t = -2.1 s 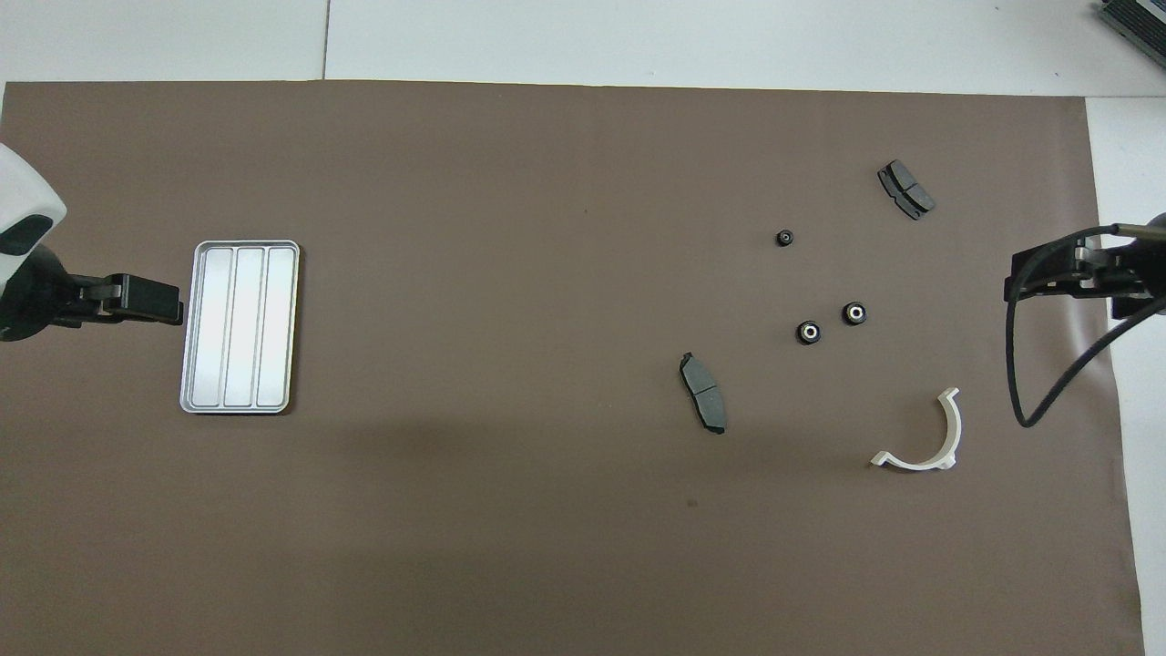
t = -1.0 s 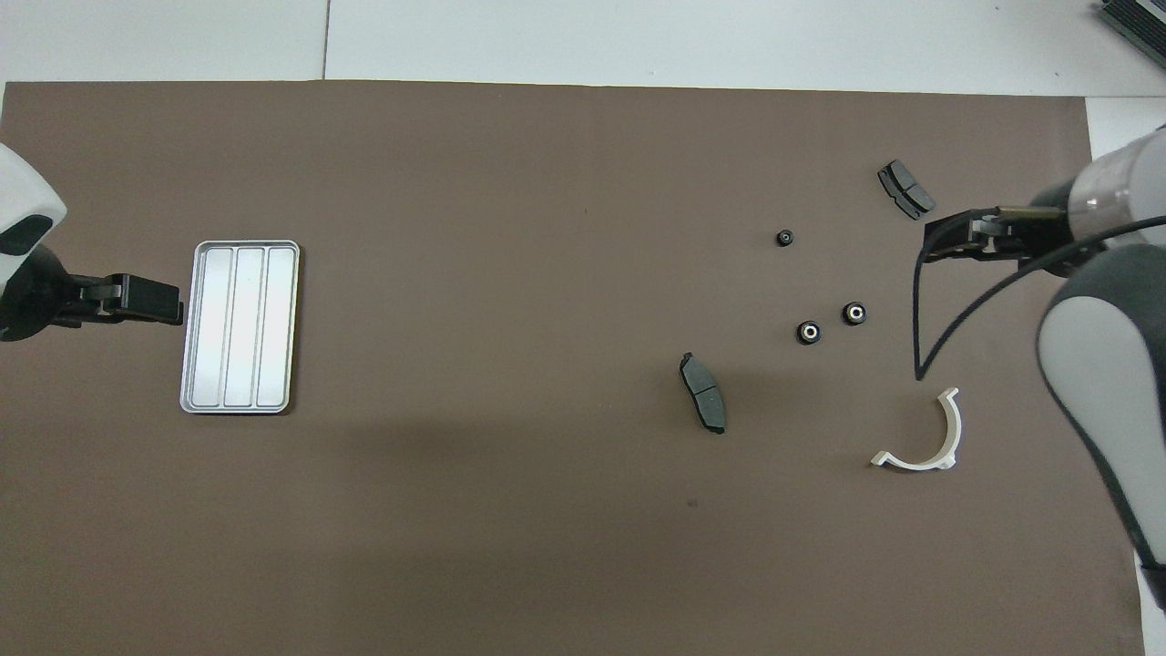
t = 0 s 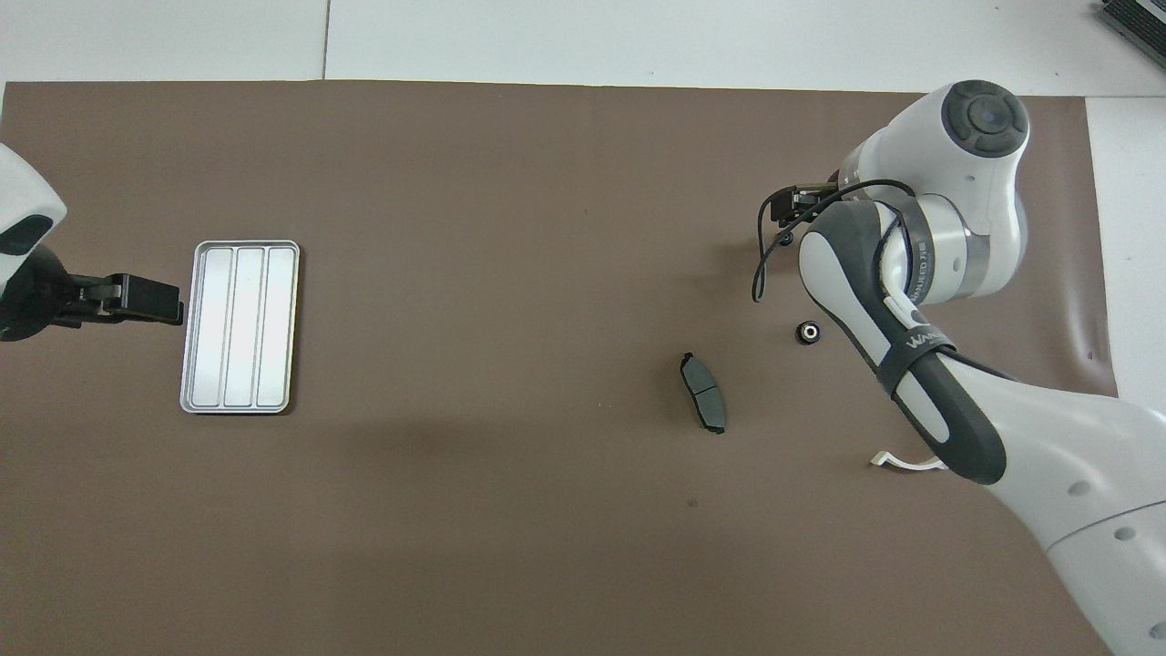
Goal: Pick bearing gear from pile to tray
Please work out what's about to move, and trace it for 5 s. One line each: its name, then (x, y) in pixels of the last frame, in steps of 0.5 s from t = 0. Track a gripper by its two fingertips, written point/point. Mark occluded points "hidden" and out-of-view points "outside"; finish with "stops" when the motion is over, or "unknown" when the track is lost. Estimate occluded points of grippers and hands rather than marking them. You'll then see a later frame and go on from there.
small black gear: (783, 239) hidden hidden hidden hidden hidden hidden hidden hidden hidden (545, 317)
robot's left gripper: (170, 311)/(73, 314) (170, 311)/(73, 314) (170, 311)/(73, 314) (170, 311)/(73, 314) (170, 311)/(73, 314) (170, 311)/(73, 314) (170, 311)/(73, 314) (170, 311)/(73, 314) (177, 311)/(80, 314) (197, 301)/(101, 306) (343, 304)/(253, 314)
robot's right gripper: (834, 224)/(772, 224) (824, 232)/(764, 231) (806, 238)/(774, 237) (804, 240)/(773, 240) (797, 240)/(782, 240) (744, 228)/(728, 225) (605, 272)/(589, 266) (550, 312)/(535, 305) (564, 328)/(528, 312) (624, 296)/(560, 271) (755, 238)/(684, 222)

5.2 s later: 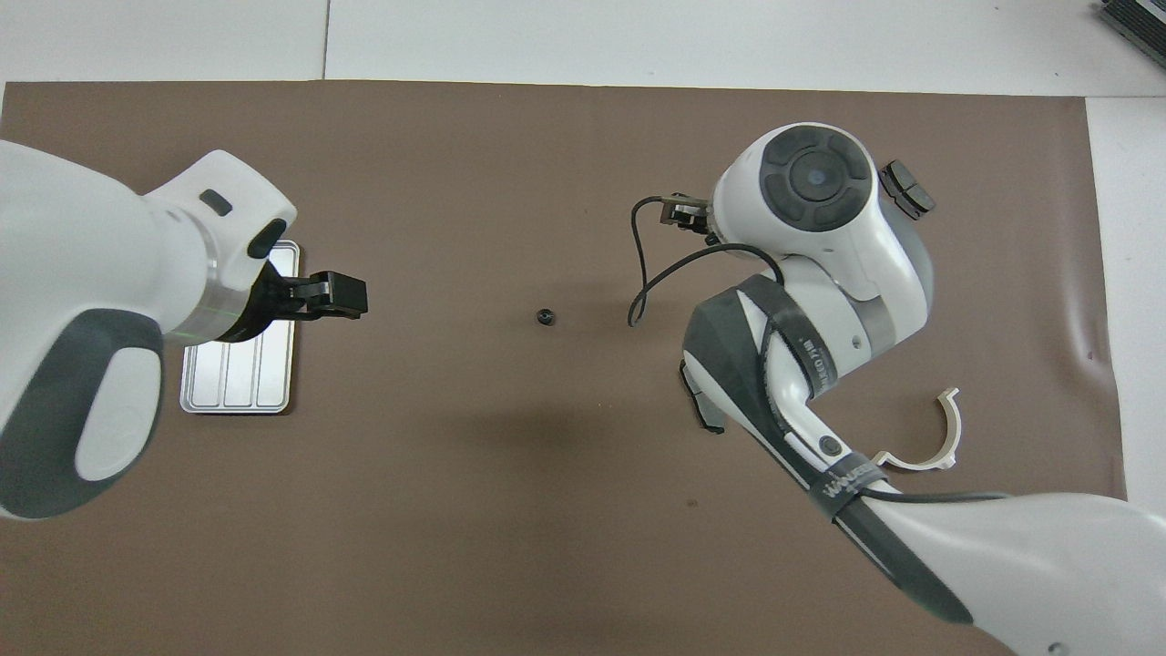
small black gear: (545, 317) (545, 317) (545, 317) (545, 317) hidden hidden hidden hidden hidden hidden (268, 304)
robot's left gripper: (405, 301)/(320, 312) (513, 281)/(441, 292) (560, 272)/(494, 282) (563, 289)/(506, 296) (571, 307)/(522, 311) (560, 312)/(529, 315) (552, 315)/(535, 317) (547, 310)/(531, 311) (396, 247)/(380, 249) (259, 284)/(242, 284) (280, 300)/(242, 299)
robot's right gripper: (806, 230)/(734, 219) (879, 264)/(812, 266) (893, 299)/(832, 308) (892, 311)/(835, 324) (880, 316)/(842, 325) (879, 312)/(842, 321) (878, 313)/(845, 320) (877, 313)/(848, 319) (873, 310)/(851, 314) (843, 277)/(819, 276) (698, 288)/(673, 281)

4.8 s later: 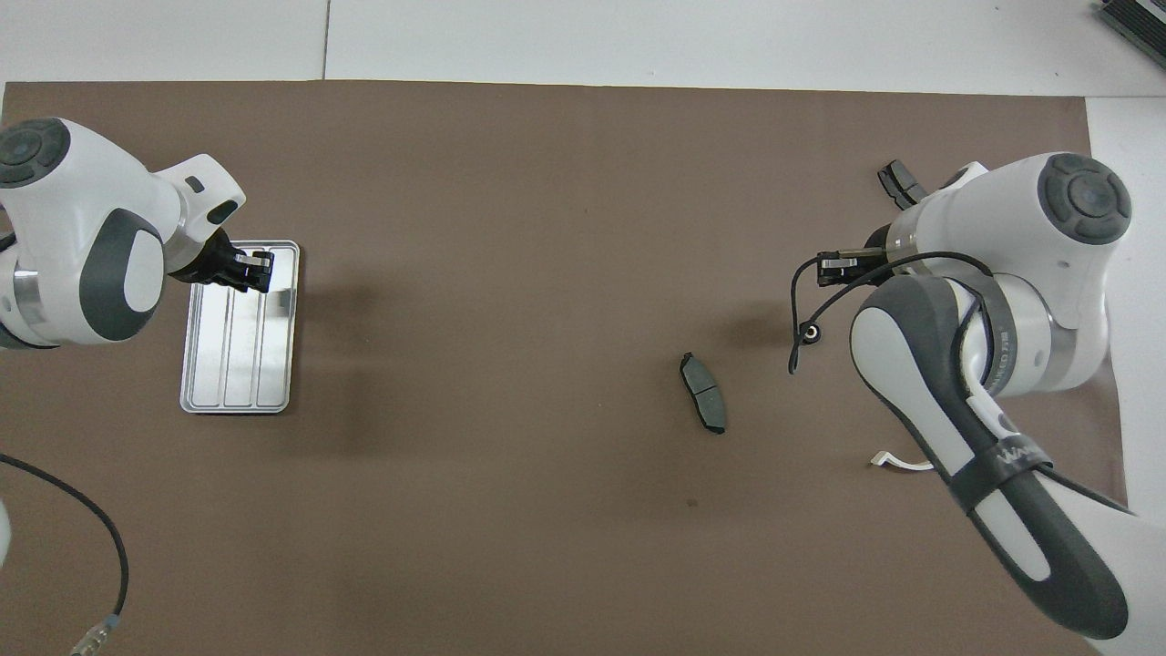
black bearing gear: hidden hidden hidden hidden hidden (561, 324) (561, 324) (561, 324) hidden hidden (430, 255)
robot's left gripper: (269, 302)/(252, 301) (289, 283)/(225, 281) (329, 256)/(261, 262) (404, 238)/(339, 254) (522, 250)/(464, 267) (567, 279)/(513, 289) (577, 304)/(529, 313) (580, 314)/(536, 323) (573, 319)/(550, 324) (542, 291)/(519, 298) (366, 238)/(341, 244)
robot's right gripper: (771, 277)/(746, 273) (623, 311)/(599, 302) (575, 332)/(554, 322) (594, 332)/(537, 306) (692, 285)/(624, 266) (811, 278)/(742, 282) (842, 301)/(783, 319) (840, 330)/(783, 348) (832, 338)/(795, 350) stops

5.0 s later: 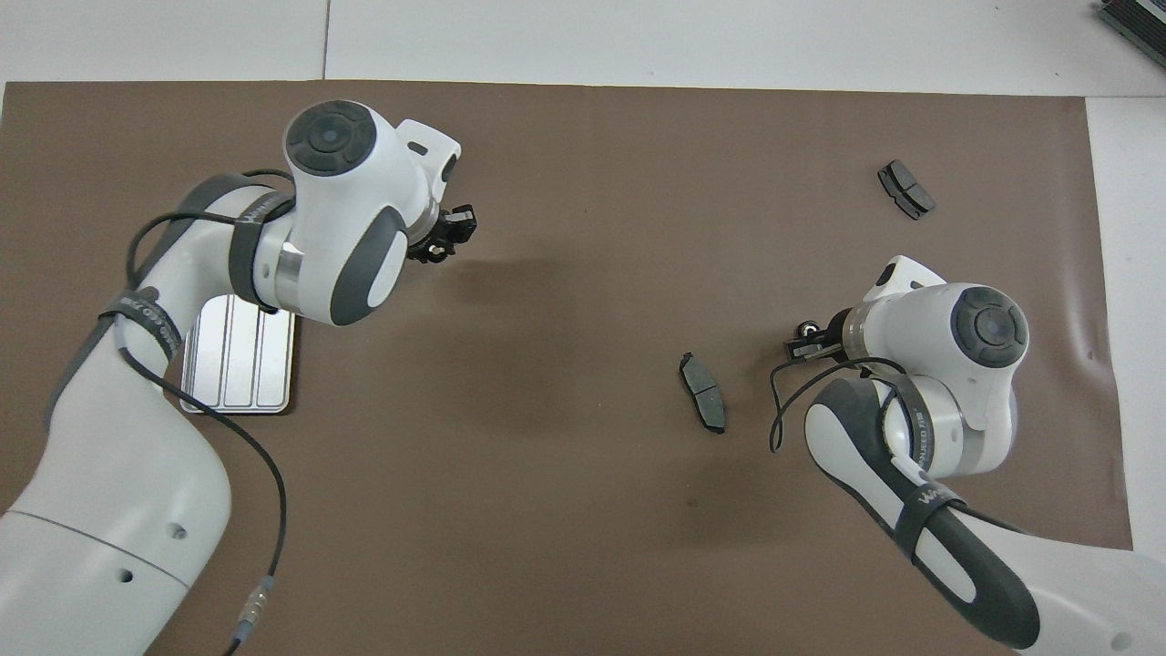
black bearing gear: (437, 251) (307, 309) (259, 348) (259, 350) (259, 350) (259, 350) (259, 350) (259, 350) hidden hidden (259, 350)
black bearing gear: (807, 332) (805, 323) hidden hidden hidden hidden hidden (552, 313) (552, 313) (552, 313) hidden
robot's left gripper: (376, 237)/(351, 244) (268, 301)/(243, 301) (265, 347)/(242, 346) (270, 334)/(210, 332) (275, 300)/(206, 300) (339, 279)/(268, 290) (391, 245)/(322, 267) (528, 263)/(461, 283) (564, 273)/(504, 290) (562, 287)/(508, 302) (581, 307)/(530, 320)
robot's right gripper: (826, 336)/(795, 344) (823, 336)/(803, 341) (796, 303)/(773, 302) (660, 298)/(637, 290) (567, 315)/(547, 306) (563, 317)/(538, 306) (612, 301)/(550, 280) (774, 233)/(702, 218) (901, 218)/(822, 206) (1061, 247)/(971, 238) outside/(1077, 301)

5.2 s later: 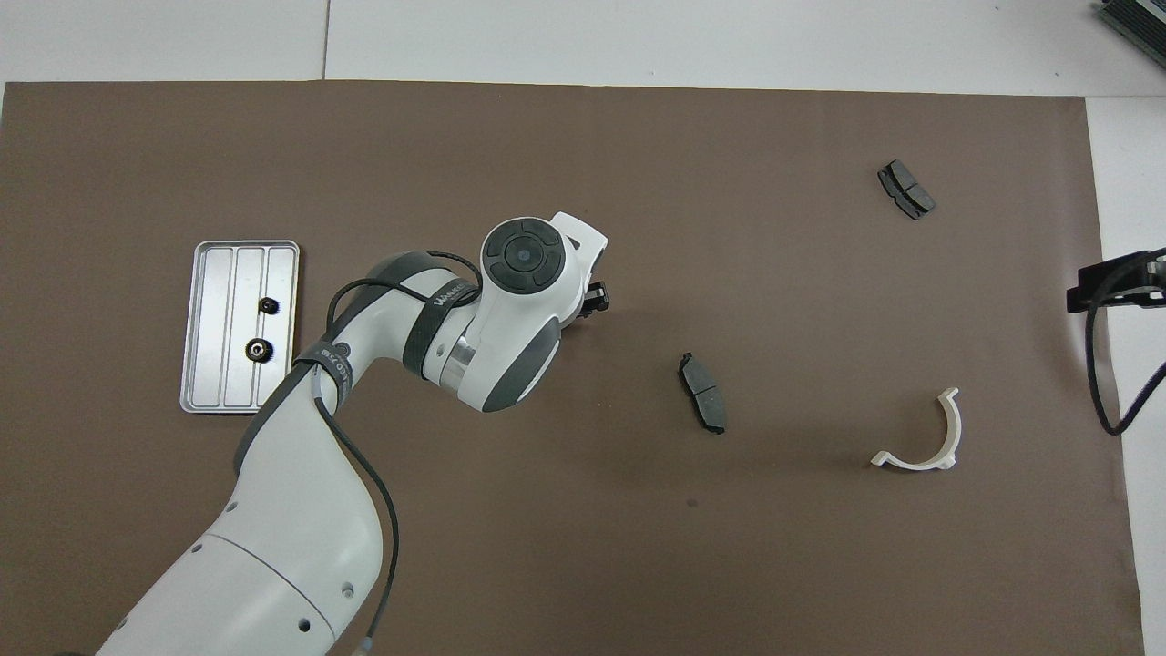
robot's left gripper: (579, 307)/(531, 320) (576, 310)/(536, 319) (569, 313)/(543, 319) (562, 311)/(540, 317) (454, 243)/(430, 251) (293, 268)/(267, 270) (233, 292)/(208, 293) (247, 283)/(179, 284) (179, 246)/(90, 246) (108, 270)/(0, 269) (125, 273)/(21, 273)
robot's right gripper: outside/(1070, 303) (1164, 321)/(1067, 312) (1148, 307)/(1049, 302) (1131, 300)/(1030, 295) (1131, 314)/(1031, 306) (1133, 314)/(1033, 306) (1130, 314)/(1029, 306) stops

